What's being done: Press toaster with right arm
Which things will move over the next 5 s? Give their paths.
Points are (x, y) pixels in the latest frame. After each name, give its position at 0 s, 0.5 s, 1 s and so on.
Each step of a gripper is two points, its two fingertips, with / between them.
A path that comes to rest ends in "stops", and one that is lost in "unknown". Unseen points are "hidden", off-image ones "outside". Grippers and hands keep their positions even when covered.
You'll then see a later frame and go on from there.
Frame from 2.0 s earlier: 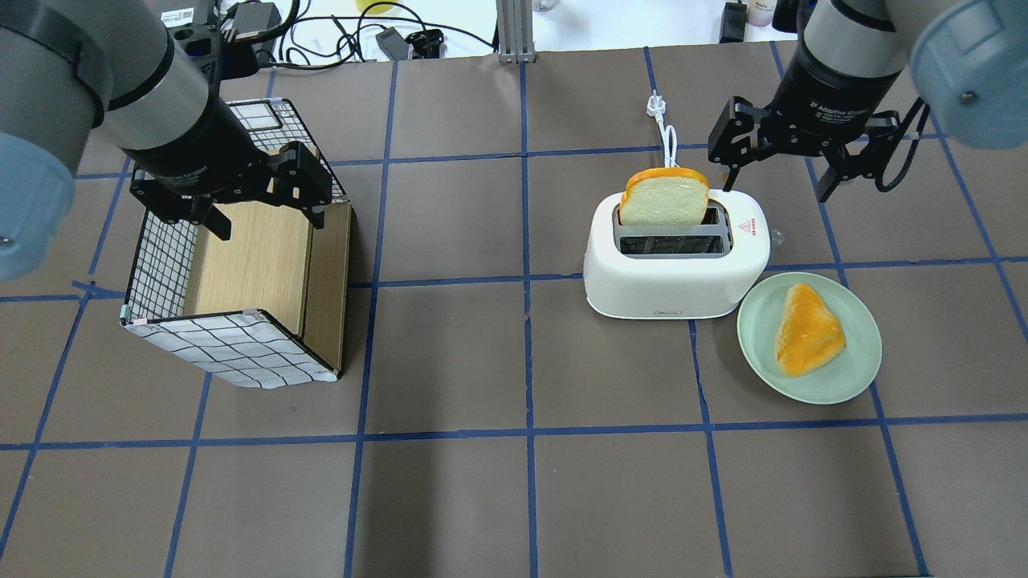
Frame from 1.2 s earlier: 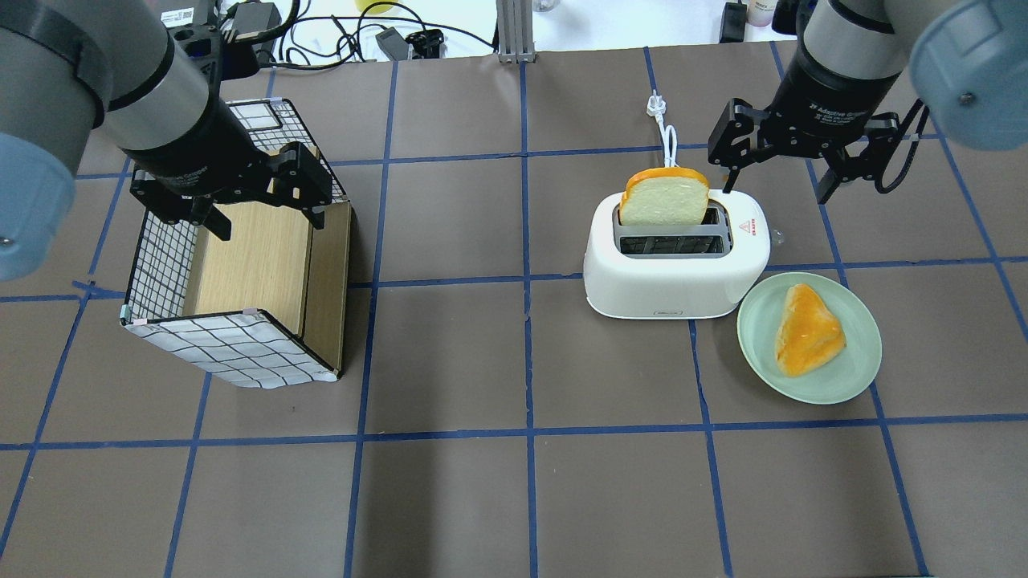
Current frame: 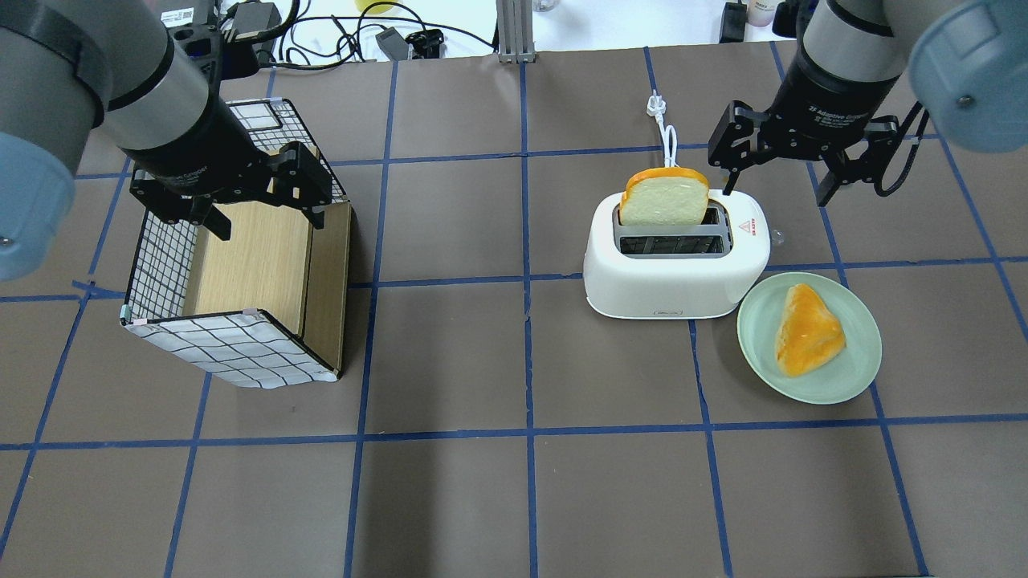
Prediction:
robot's right gripper: (730, 189)/(816, 199) (731, 184)/(817, 195) (733, 176)/(818, 187) (753, 171)/(802, 177) (806, 166)/(806, 166) (811, 174)/(811, 174) (800, 199)/(800, 199) (788, 212)/(788, 212) (781, 219)/(782, 219) (773, 225)/(773, 225) (769, 229)/(769, 229)

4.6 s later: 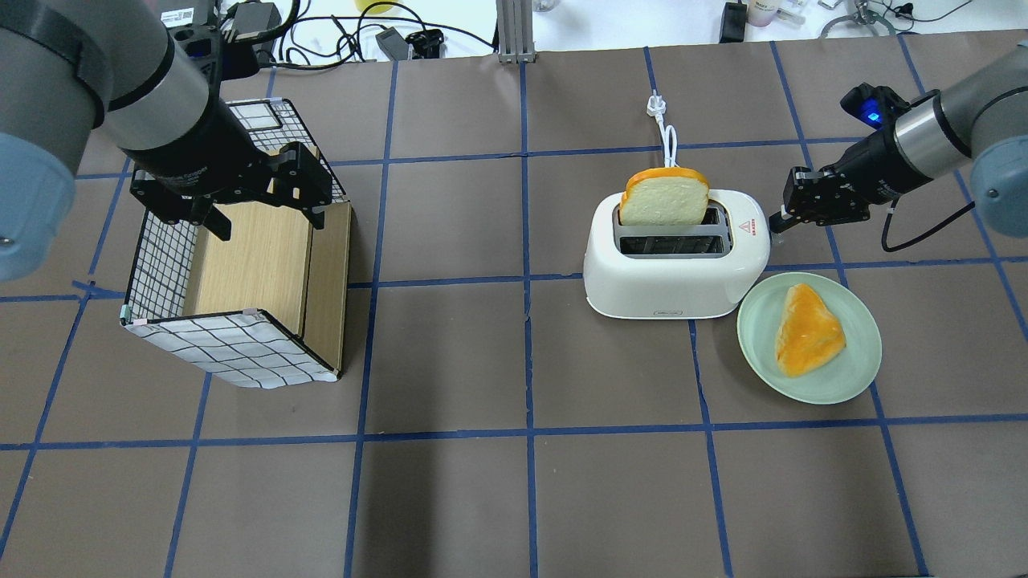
bread slice with orange crust: (665, 199) (664, 205) (663, 212) (663, 216) (662, 220) (662, 220) (663, 216) (666, 200) stops
robot's right gripper: (772, 226)/(772, 226) (769, 230)/(769, 230) (766, 233)/(767, 233) (763, 238)/(763, 238) (761, 240)/(762, 240) (761, 241)/(762, 241) (762, 240)/(762, 240) (770, 221)/(790, 229) (799, 196)/(856, 216) (846, 163)/(917, 181) (812, 151)/(894, 167)

